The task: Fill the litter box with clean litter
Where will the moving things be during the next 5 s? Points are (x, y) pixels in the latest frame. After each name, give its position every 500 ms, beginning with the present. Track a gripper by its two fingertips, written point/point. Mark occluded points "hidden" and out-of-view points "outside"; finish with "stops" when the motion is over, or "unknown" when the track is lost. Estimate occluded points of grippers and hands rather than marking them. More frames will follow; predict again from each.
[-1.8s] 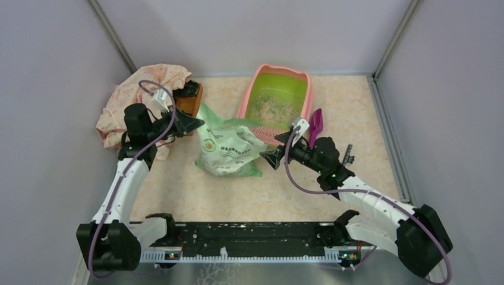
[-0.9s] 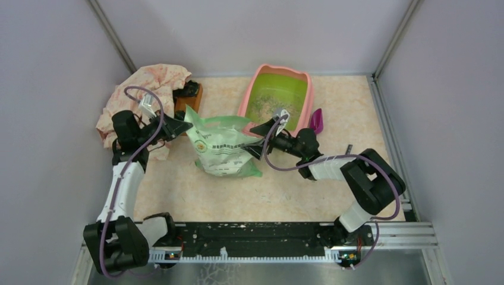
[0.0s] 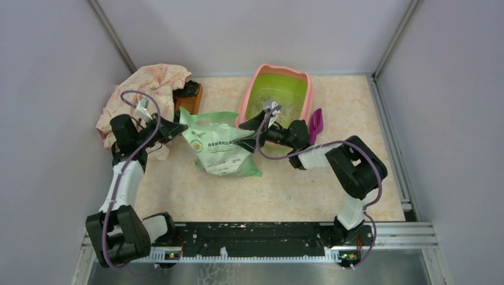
robot's right gripper: (233, 140)/(239, 126) (233, 133)/(233, 133) (237, 132)/(237, 132) (244, 136)/(244, 136) (248, 141)/(248, 141) (248, 144)/(248, 144) (244, 151)/(248, 138) (228, 148)/(233, 132) (225, 134)/(226, 132) (229, 133)/(229, 133) (239, 130)/(239, 130)

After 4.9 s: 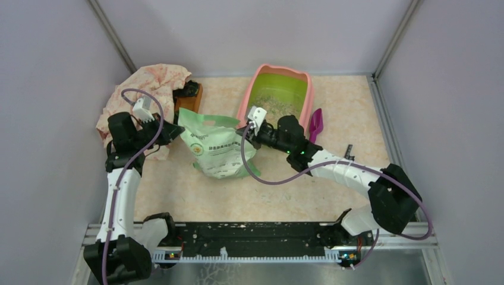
green litter bag: (219, 145) (219, 145) (220, 143) (221, 140) (222, 138) (223, 136) stops
long bag clip: (346, 159) (346, 159) (346, 159) (346, 159) (346, 159) (345, 158) (345, 157) (345, 155) (335, 150) (299, 138) (264, 133)
robot's left gripper: (182, 127)/(182, 127) (182, 127)/(182, 127) (181, 127)/(181, 127) (179, 125)/(180, 125) (179, 123)/(182, 122) (179, 123)/(182, 122) (178, 123)/(182, 122) (179, 123)/(182, 122) (180, 123)/(183, 122) (202, 125)/(205, 125) (223, 124)/(225, 130)
robot's right gripper: (237, 130)/(237, 130) (260, 129)/(261, 128) (298, 123)/(313, 121) (316, 136)/(330, 139) (350, 152)/(360, 160) (352, 164)/(358, 170) (347, 157)/(353, 163) (348, 157)/(352, 162) (350, 154)/(350, 154) (331, 123)/(331, 123) (277, 131)/(277, 131)

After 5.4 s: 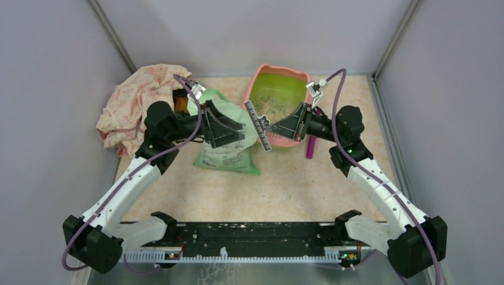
long bag clip: (259, 125) (253, 127) (250, 143) (250, 169) (271, 187) (277, 191) (277, 191) (277, 190) (272, 171) (263, 141) (256, 132)
robot's left gripper: (242, 126)/(245, 134) (249, 121)/(252, 128) (251, 122)/(252, 124) (252, 124)/(252, 125) (252, 127)/(253, 130) (243, 127)/(251, 134) (241, 128)/(249, 135) stops
robot's right gripper: (267, 127)/(267, 127) (261, 128)/(261, 128) (258, 129)/(258, 129) (257, 131)/(259, 129) (262, 144)/(266, 142) (274, 175)/(282, 173) (278, 185)/(286, 184) (278, 186)/(280, 185) (276, 170)/(276, 170) (273, 134)/(273, 134) (264, 129)/(264, 129)

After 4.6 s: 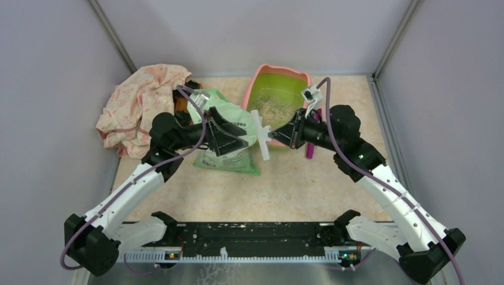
long bag clip: (261, 135) (254, 131) (252, 135) (251, 134) (251, 135) (251, 135) (251, 135) (252, 134) (252, 132) (257, 122) (260, 136)
robot's left gripper: (246, 131)/(248, 141) (249, 130)/(249, 138) (251, 130)/(251, 133) (251, 132)/(251, 133) (251, 133)/(251, 133) (251, 133)/(251, 134) (252, 133)/(252, 134) (253, 131)/(251, 135) (234, 115)/(235, 120) (229, 117)/(228, 124) (225, 121)/(224, 129)
robot's right gripper: (269, 133)/(270, 133) (263, 129)/(263, 129) (261, 133)/(261, 132) (260, 132)/(260, 132) (260, 137)/(265, 134) (259, 135)/(263, 132) (258, 134)/(260, 132) (258, 134)/(260, 132) (260, 130)/(262, 129) (266, 119)/(264, 119) (268, 133)/(264, 133)

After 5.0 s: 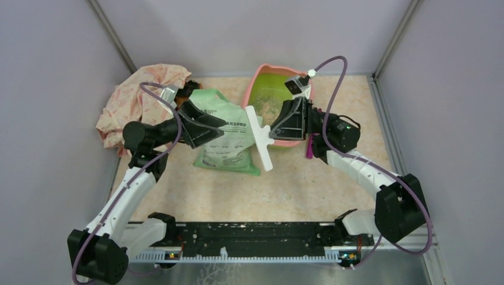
long bag clip: (261, 138) (251, 137) (242, 136) (238, 136) (237, 136) (237, 137) (248, 124) (269, 127) (277, 129) (279, 130) (282, 135)
robot's left gripper: (225, 121)/(223, 129) (229, 123)/(226, 132) (236, 124)/(235, 132) (240, 126)/(240, 127) (241, 126)/(241, 127) (241, 123)/(241, 126) (204, 94)/(208, 98) (192, 104)/(199, 102) (184, 106)/(197, 104) (192, 104)/(201, 104) (197, 107)/(197, 107)
robot's right gripper: (268, 133)/(264, 133) (247, 126)/(246, 126) (245, 131)/(245, 131) (244, 131)/(245, 131) (243, 132)/(245, 131) (244, 133)/(244, 133) (253, 121)/(253, 121) (277, 126)/(278, 126) (283, 123)/(284, 123) (284, 124)/(285, 123) (287, 132)/(288, 131)

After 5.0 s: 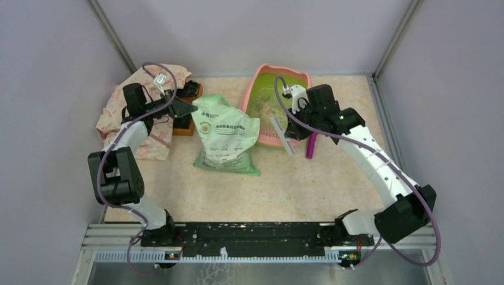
green litter bag: (225, 136) (224, 142) (222, 150) (219, 154) (217, 156) stops
long bag clip: (283, 136) (285, 145) (281, 149) (271, 154) (255, 153) (242, 148) (239, 148) (239, 148) (234, 146) (227, 143) (231, 145)
robot's left gripper: (197, 107)/(197, 107) (196, 121)/(196, 121) (189, 132)/(189, 132) (180, 135)/(180, 135) (177, 138)/(177, 138) stops
robot's right gripper: (288, 133)/(288, 133) (289, 146)/(290, 145) (288, 148)/(289, 148) (287, 166)/(288, 165) (283, 161)/(283, 160) (276, 156)/(277, 155) (277, 156)/(277, 155) (279, 157)/(280, 156) (273, 153)/(273, 152) (272, 150)/(272, 149) (280, 153)/(280, 152)

